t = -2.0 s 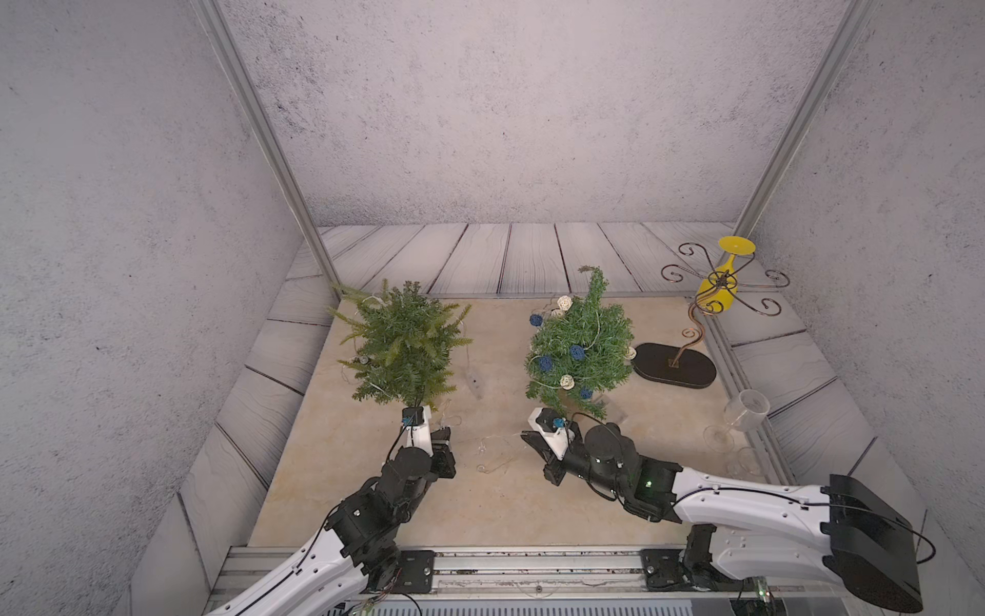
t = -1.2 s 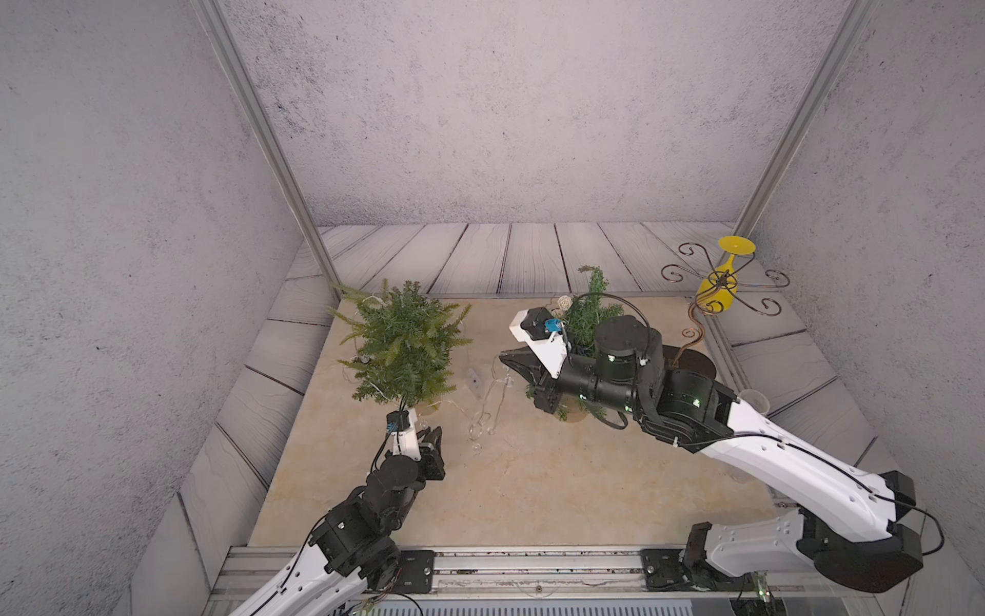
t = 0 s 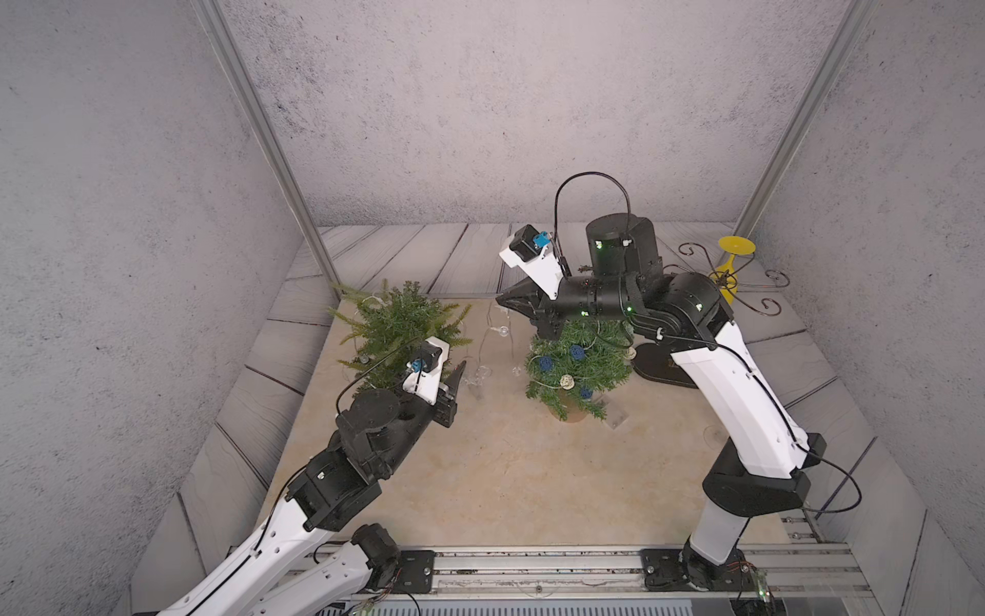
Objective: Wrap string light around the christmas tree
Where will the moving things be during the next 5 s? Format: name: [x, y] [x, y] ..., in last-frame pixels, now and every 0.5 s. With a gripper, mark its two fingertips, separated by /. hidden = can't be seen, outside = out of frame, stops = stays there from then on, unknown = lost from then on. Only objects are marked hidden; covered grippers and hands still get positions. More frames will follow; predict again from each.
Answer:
clear star string light: [480, 362] [480, 345] [469, 330] [461, 323] [458, 319] stops
robot's left gripper: [447, 354]/[464, 363] [485, 323]/[505, 338] [467, 282]/[468, 282] [450, 247]/[450, 247] [442, 245]/[442, 245] [418, 251]/[426, 253] [446, 245]/[447, 245] [457, 266]/[459, 266] [455, 260]/[455, 260] [430, 263]/[440, 265] [403, 241]/[437, 247]
robot's right gripper: [497, 301]/[498, 300] [504, 285]/[505, 284] [498, 294]/[498, 294] [498, 278]/[498, 277] [492, 263]/[493, 262] [475, 247]/[476, 246] [475, 263]/[476, 263] [474, 263]/[474, 263] [473, 270]/[473, 270] [479, 267]/[479, 266] [482, 266]/[482, 266]

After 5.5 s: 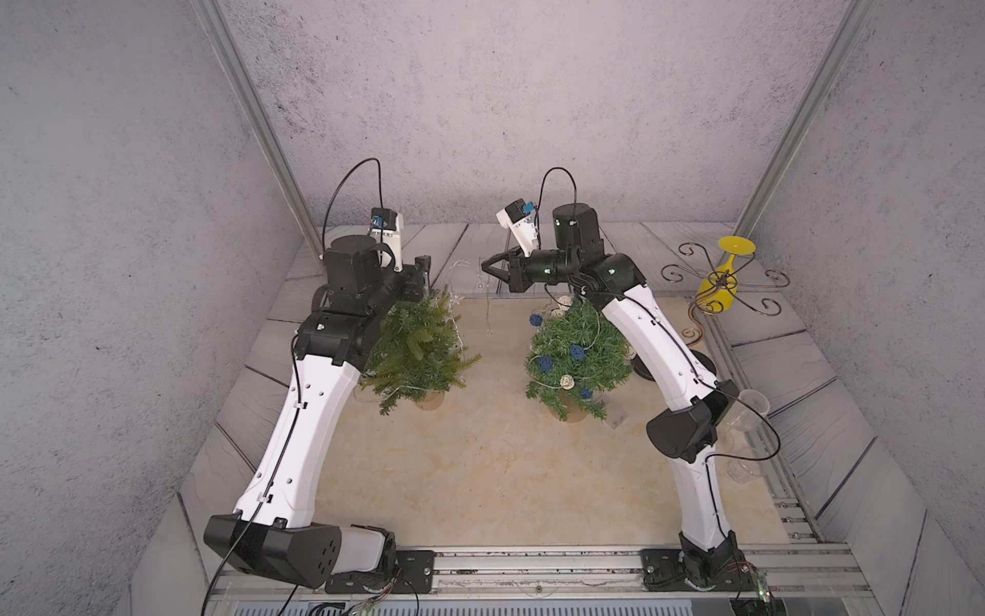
clear star string light: [453, 317] [456, 320] [460, 319] [459, 326] [457, 326] [450, 317] [435, 305] [433, 307] [430, 309] [424, 313] [403, 317]
robot's left gripper: [396, 256]/[429, 259] [420, 268]/[447, 279] [473, 297]/[500, 311] [494, 299]/[496, 300] [491, 304]/[492, 305] [463, 267]/[463, 267] [443, 226]/[444, 226] [442, 225]/[443, 226] [434, 229]/[435, 230] [420, 234]/[420, 235] [374, 227]/[375, 227]
robot's right gripper: [482, 267]/[482, 267] [480, 269]/[480, 269] [486, 261]/[486, 261] [481, 268]/[481, 268] [486, 274]/[490, 271] [498, 299]/[509, 291] [491, 304]/[503, 289] [458, 298]/[468, 285] [454, 290]/[454, 289] [476, 282]/[476, 282] [457, 270]/[457, 270]

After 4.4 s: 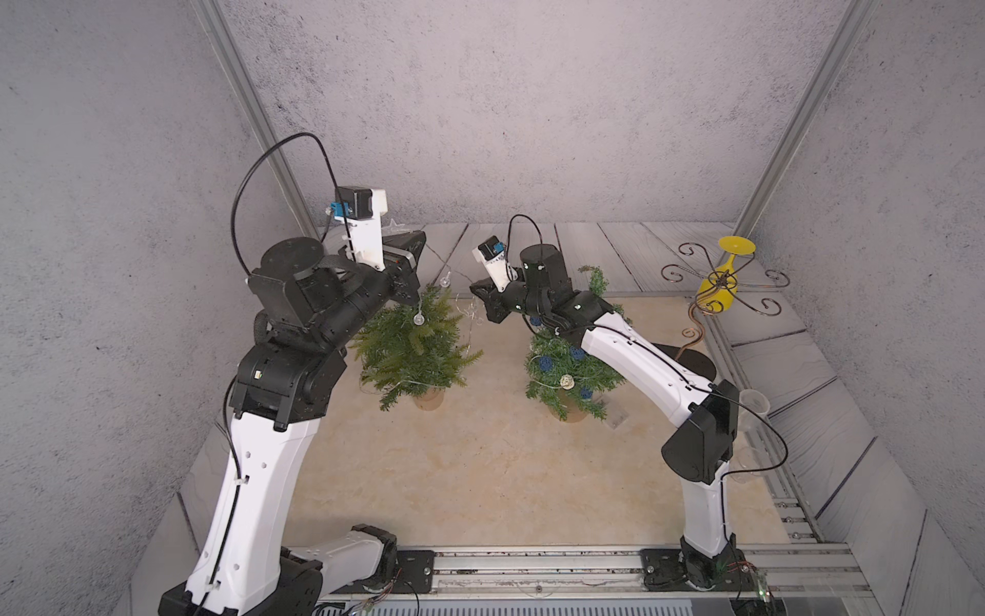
clear star string light: [428, 313] [407, 316] [397, 317] [392, 316] [394, 319] [396, 324] [394, 323] [396, 330] [394, 342] [397, 344] [399, 349]
robot's left gripper: [422, 235]/[423, 235] [381, 227]/[382, 227] [347, 230]/[347, 229] [328, 228]/[329, 227] [341, 242]/[341, 242] [349, 257]/[349, 257] [337, 247]/[338, 246] [362, 265]/[362, 265] [367, 282]/[367, 281] [369, 289]/[369, 288] [369, 305]/[369, 304]
robot's right gripper: [472, 288]/[472, 287] [463, 258]/[463, 258] [440, 283]/[451, 275] [430, 309]/[445, 295] [440, 315]/[456, 299] [446, 323]/[465, 299] [428, 377]/[442, 342] [388, 353]/[403, 318] [368, 340]/[382, 308] [365, 337]/[373, 321] [381, 351]/[381, 350]

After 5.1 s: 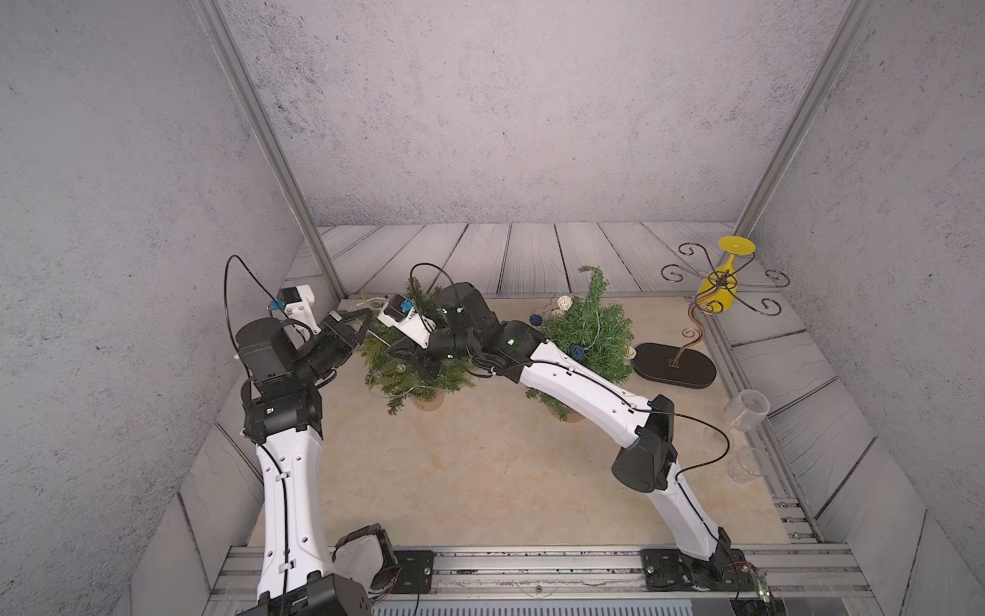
clear star string light: [400, 350] [406, 350] [410, 350] [412, 349] stops
robot's left gripper: [369, 311]/[369, 310] [383, 316]/[383, 315] [380, 327]/[383, 324] [371, 330]/[380, 321] [370, 331]/[381, 321] [369, 330]/[380, 320] [371, 325]/[380, 318] [372, 325]/[378, 320] [368, 330]/[379, 322] [359, 334]/[376, 322] [351, 325]/[371, 311]
robot's right gripper: [388, 353]/[388, 353] [403, 341]/[403, 340] [425, 358]/[426, 358] [446, 340]/[447, 339] [460, 322]/[460, 322] [468, 304]/[468, 303] [458, 299]/[459, 297] [454, 308]/[455, 305] [458, 330]/[462, 321] [469, 324]/[477, 303] [455, 334]/[461, 313]

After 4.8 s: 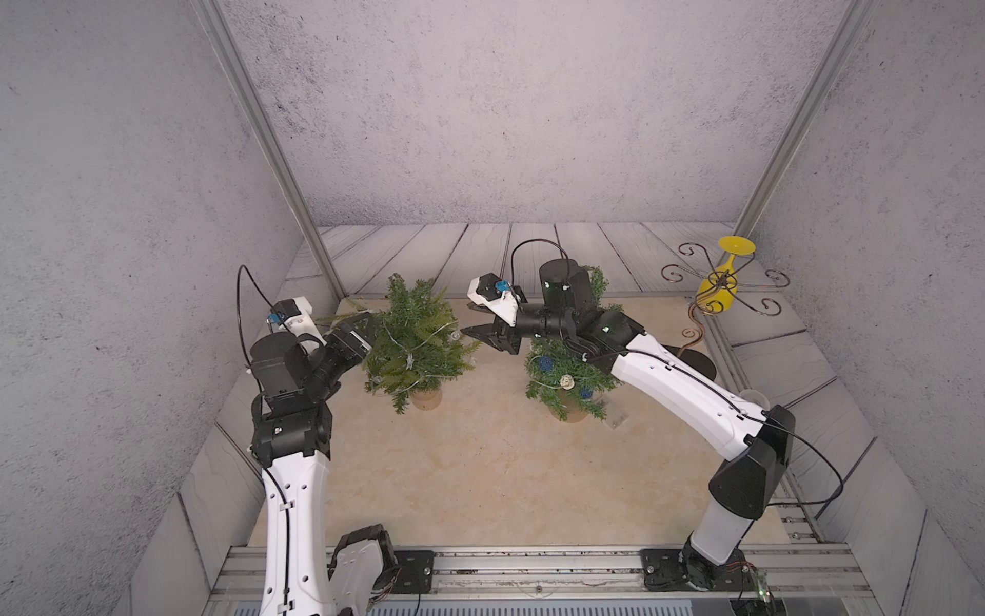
robot's left gripper: [351, 329]/[370, 315] [367, 305]/[389, 293] [388, 276]/[408, 269] [397, 280]/[408, 277] [399, 279]/[409, 276] [406, 278]/[415, 276] [408, 277]/[417, 275] [413, 275]/[415, 274] [401, 277]/[412, 274] [363, 263]/[393, 252] [337, 311]/[375, 298]
robot's right gripper: [462, 330]/[468, 309] [451, 334]/[455, 322] [450, 343]/[450, 342] [450, 340]/[450, 340] [455, 311]/[455, 310] [450, 307]/[450, 306] [445, 311]/[445, 311] [444, 301]/[445, 298] [445, 335]/[449, 313] [456, 332]/[463, 294] [545, 318]/[582, 275]

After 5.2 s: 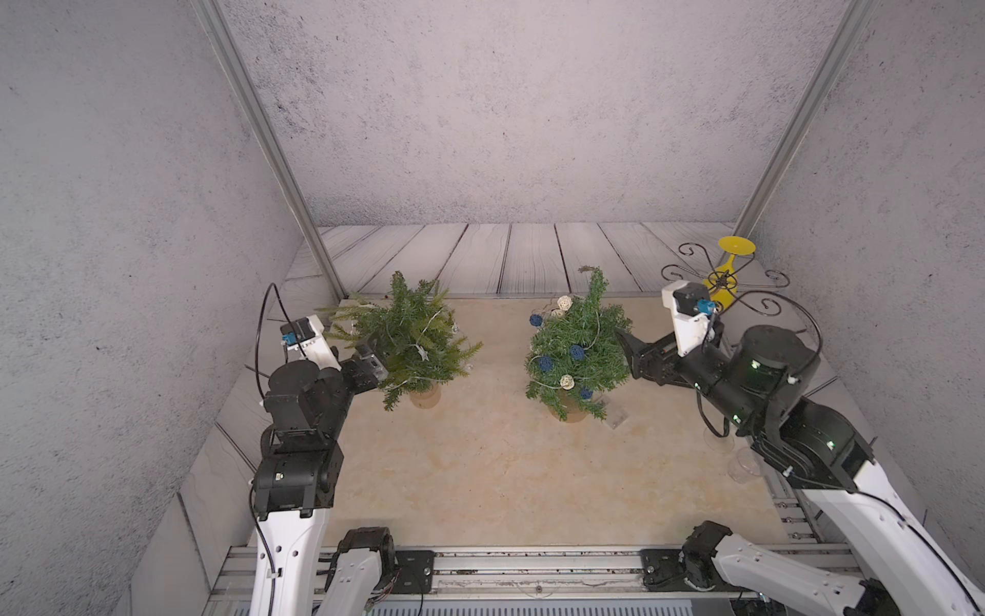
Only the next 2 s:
robot's left gripper: [337, 348]/[376, 334] [339, 397]/[376, 380] [338, 401]/[379, 384] [351, 386]/[391, 374] [358, 378]/[396, 369]
robot's right gripper: [613, 328]/[661, 301] [661, 357]/[710, 358] [663, 375]/[706, 382] [651, 380]/[691, 386] [652, 372]/[692, 379]

